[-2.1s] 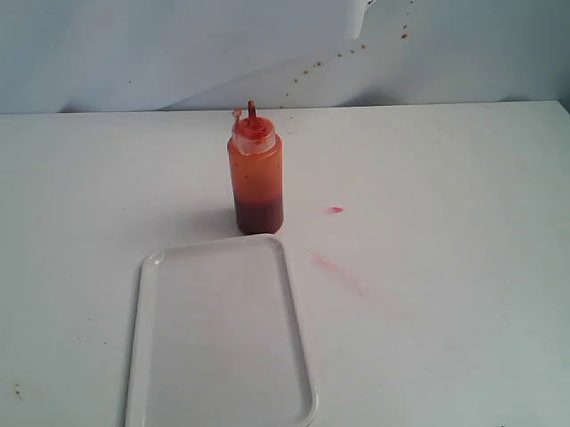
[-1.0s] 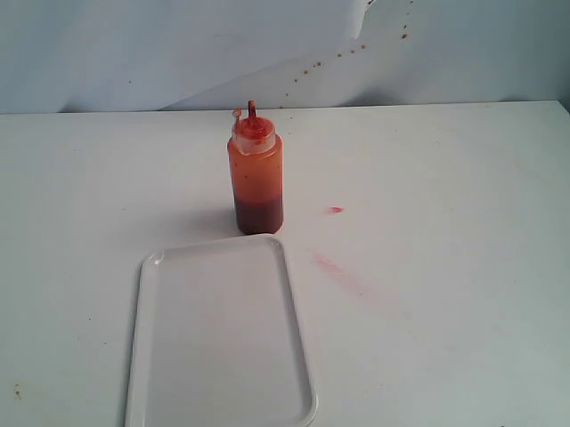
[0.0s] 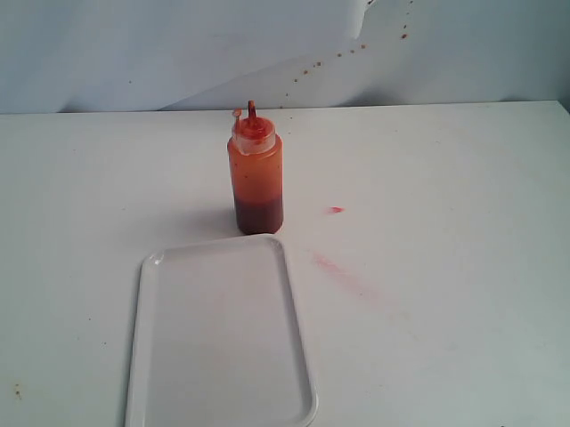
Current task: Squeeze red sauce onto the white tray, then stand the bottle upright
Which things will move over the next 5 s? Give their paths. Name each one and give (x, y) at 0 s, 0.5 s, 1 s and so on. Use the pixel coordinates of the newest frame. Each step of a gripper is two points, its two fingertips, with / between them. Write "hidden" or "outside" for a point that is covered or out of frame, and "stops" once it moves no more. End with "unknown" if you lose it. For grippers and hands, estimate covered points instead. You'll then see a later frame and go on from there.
robot's left gripper: outside outside outside outside outside outside (47, 117)/(47, 117) (205, 211)/(205, 211) (205, 213)/(205, 213) (196, 198)/(209, 216) (180, 181)/(217, 219)

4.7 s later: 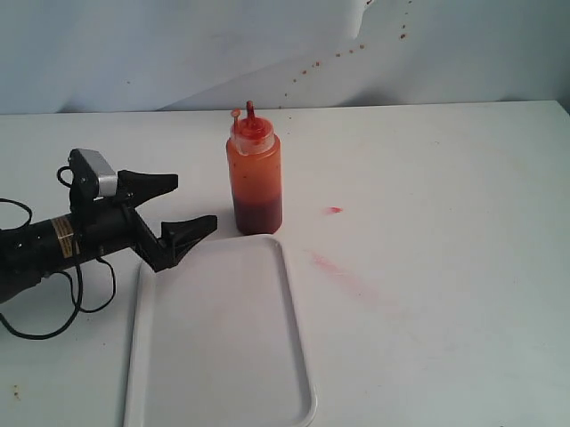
robot's left gripper: (181, 181)/(216, 220) (181, 180)/(219, 219) (207, 162)/(245, 201) (218, 171)/(252, 211) (227, 173)/(259, 209) (231, 176)/(261, 212) (250, 181)/(278, 221) (260, 177)/(291, 219) (258, 178)/(290, 220) (265, 184)/(287, 214) (266, 184)/(287, 215)

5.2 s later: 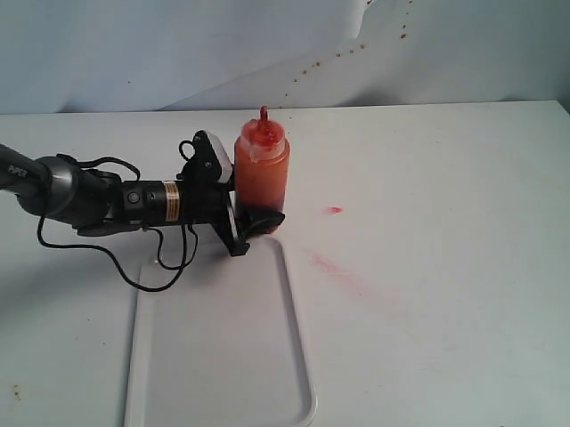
red sauce squeeze bottle: (261, 177) (193, 129) (85, 166) (68, 204) (94, 213) (110, 219) (112, 229) (118, 231) (124, 234) (130, 236) (132, 237)
robot's left gripper: (266, 182)/(284, 217) (202, 139)/(227, 172) (84, 177)/(132, 197) (61, 211)/(113, 234) (88, 204)/(135, 243) (72, 210)/(118, 251) (66, 212)/(107, 256) (81, 211)/(120, 256) (87, 211)/(125, 257) (93, 211)/(129, 258) (95, 211)/(131, 258)

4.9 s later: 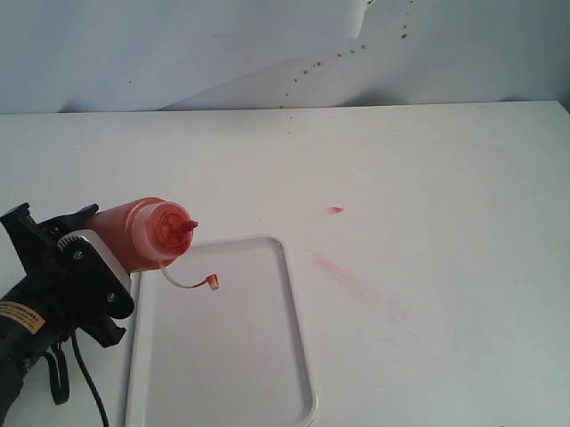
red sauce squeeze bottle: (131, 237) (134, 238) (137, 239) (139, 241) (142, 243) (142, 243) (142, 243) (145, 243) (149, 242) (153, 242) (155, 242)
robot's left gripper: (95, 211)/(131, 258) (99, 211)/(134, 258) (104, 211)/(138, 259) (105, 211)/(139, 259) (109, 211)/(141, 260) (109, 211)/(141, 260) (109, 211)/(141, 260) (116, 194)/(140, 244) (120, 191)/(130, 241) (129, 188)/(130, 236) (129, 188)/(130, 236)
robot's right gripper: outside outside outside outside (565, 123)/(565, 123) (477, 66)/(477, 66) (432, 58)/(432, 58) (369, 64)/(369, 64) (363, 69)/(363, 69) (310, 117)/(310, 117) (304, 115)/(304, 115)

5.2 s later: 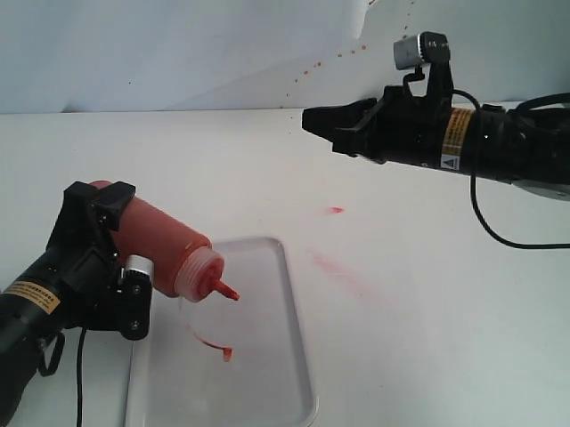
red sauce squeeze bottle: (155, 242) (155, 246) (151, 240) (153, 229) (154, 224) (154, 224) (153, 224) (153, 222) (153, 220) stops
robot's left gripper: (129, 189)/(130, 236) (133, 189)/(127, 234) (138, 183)/(127, 226) (144, 168)/(131, 209) stops
robot's right gripper: (305, 119)/(305, 119) (265, 150)/(290, 132) (269, 113)/(314, 95) (266, 127)/(301, 109) (277, 132)/(306, 116) (251, 157)/(270, 147) (233, 172)/(250, 152) (221, 173)/(243, 149) (201, 195)/(217, 169) (176, 223)/(197, 184) (150, 255)/(175, 209)

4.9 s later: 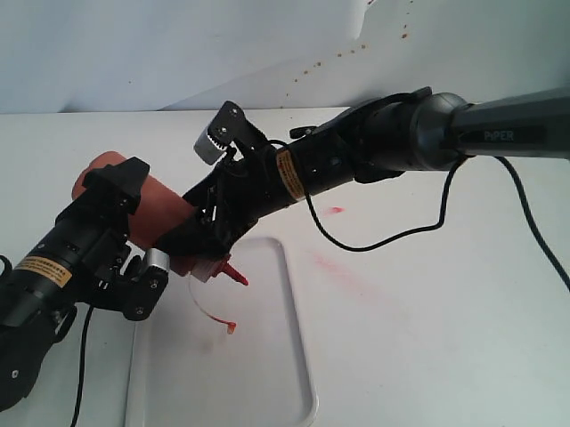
red sauce squeeze bottle: (155, 218) (155, 218) (155, 220) (155, 220) (155, 219) (159, 213) (161, 208) (162, 206) (162, 205) (163, 203) (168, 201)
robot's left gripper: (143, 165)/(129, 206) (143, 165)/(129, 206) (144, 165)/(129, 206) (144, 165)/(129, 206) (144, 165)/(129, 206) (144, 157)/(132, 200) (144, 149)/(133, 194) (144, 148)/(134, 194) (144, 148)/(134, 194) (143, 145)/(133, 190) (148, 140)/(139, 185)
robot's right gripper: (157, 249)/(182, 205) (145, 258)/(171, 211) (143, 255)/(168, 214) (143, 255)/(168, 214) (143, 255)/(168, 215) (138, 256)/(164, 214) (137, 261)/(166, 213) (143, 255)/(166, 216) (143, 255)/(166, 216) (136, 264)/(169, 207) (150, 235)/(185, 184)

